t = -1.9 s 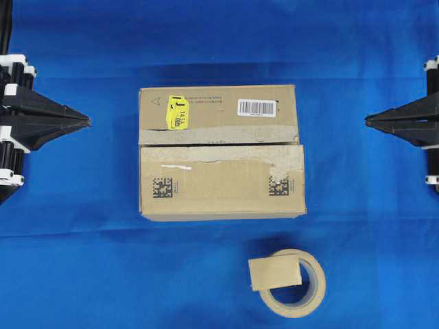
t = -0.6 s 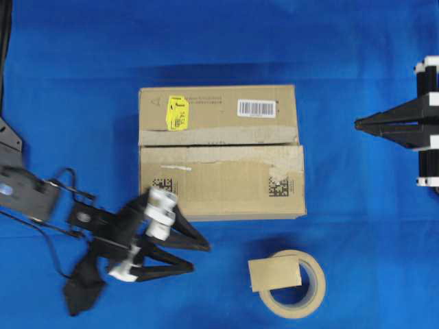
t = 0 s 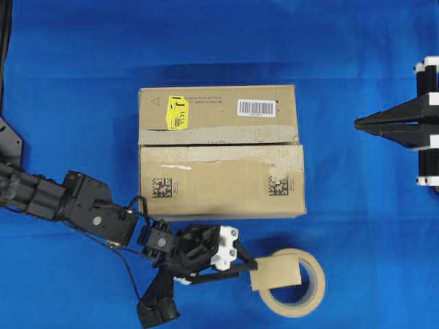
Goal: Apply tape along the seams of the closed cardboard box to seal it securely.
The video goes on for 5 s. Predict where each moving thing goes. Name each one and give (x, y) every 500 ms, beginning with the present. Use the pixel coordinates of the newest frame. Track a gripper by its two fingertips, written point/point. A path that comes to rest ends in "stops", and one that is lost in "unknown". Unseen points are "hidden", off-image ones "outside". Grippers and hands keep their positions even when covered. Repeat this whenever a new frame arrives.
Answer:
beige tape strip: (275, 272) (275, 272) (271, 275) (270, 278) (274, 271) (268, 200) (260, 155) (250, 146) (240, 145) (230, 145) (227, 145)
robot's left gripper: (262, 272)/(240, 280) (268, 270)/(252, 275) (260, 272)/(258, 273) (265, 277)/(263, 277) (274, 278)/(272, 279) (267, 204)/(265, 205) (254, 141)/(253, 143) (242, 135)/(240, 137) (221, 138)/(219, 140) (211, 143)/(209, 145) (207, 141)/(206, 142)
robot's right gripper: (364, 132)/(362, 117) (362, 133)/(361, 117) (361, 134)/(360, 118) (362, 134)/(360, 119) (364, 134)/(362, 118) (364, 134)/(363, 118) (364, 133)/(363, 118) (363, 134)/(362, 118) (359, 135)/(358, 120) (345, 136)/(344, 122) (319, 138)/(318, 123)

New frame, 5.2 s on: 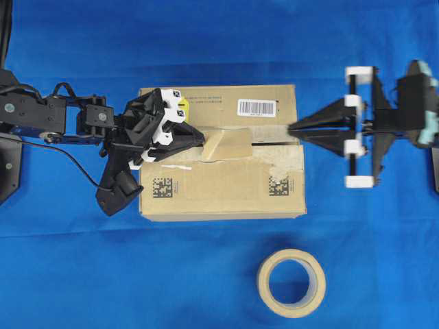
robot's left gripper: (207, 140)/(206, 142) (206, 141)/(205, 142) (207, 142)/(206, 143) (207, 142)/(206, 143) (207, 143)/(205, 144) (224, 130)/(201, 147) (223, 128)/(197, 142) (218, 129)/(191, 143) (220, 118)/(197, 136) (214, 118)/(211, 137) (225, 137)/(225, 140)
robot's right gripper: (294, 144)/(294, 116) (235, 155)/(238, 111) (222, 161)/(227, 120) (224, 163)/(229, 125) (225, 164)/(231, 126) (226, 164)/(232, 127) (228, 165)/(234, 128) (228, 165)/(234, 128) (232, 162)/(237, 122) (241, 136)/(244, 111) (231, 131)/(232, 118)

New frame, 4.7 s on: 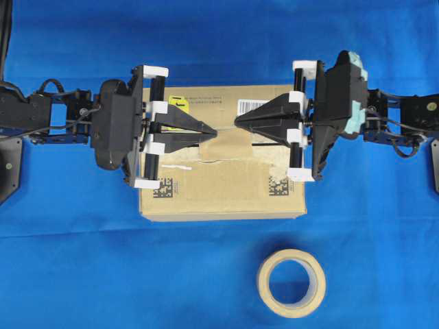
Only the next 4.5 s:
robot's left gripper: (218, 132)/(217, 135) (232, 143)/(232, 146) (225, 147)/(225, 149) (215, 149)/(215, 151) (208, 146)/(208, 149) (235, 158)/(235, 161) (210, 163)/(210, 165) (201, 162)/(201, 164) (190, 149)/(190, 152) (127, 142)/(127, 145)
robot's right gripper: (240, 128)/(241, 115) (221, 136)/(223, 124) (221, 146)/(223, 135) (233, 153)/(235, 142) (251, 149)/(253, 138) (225, 149)/(226, 137) (235, 164)/(237, 153) (258, 163)/(260, 152) (271, 151)/(272, 138) (344, 149)/(342, 135)

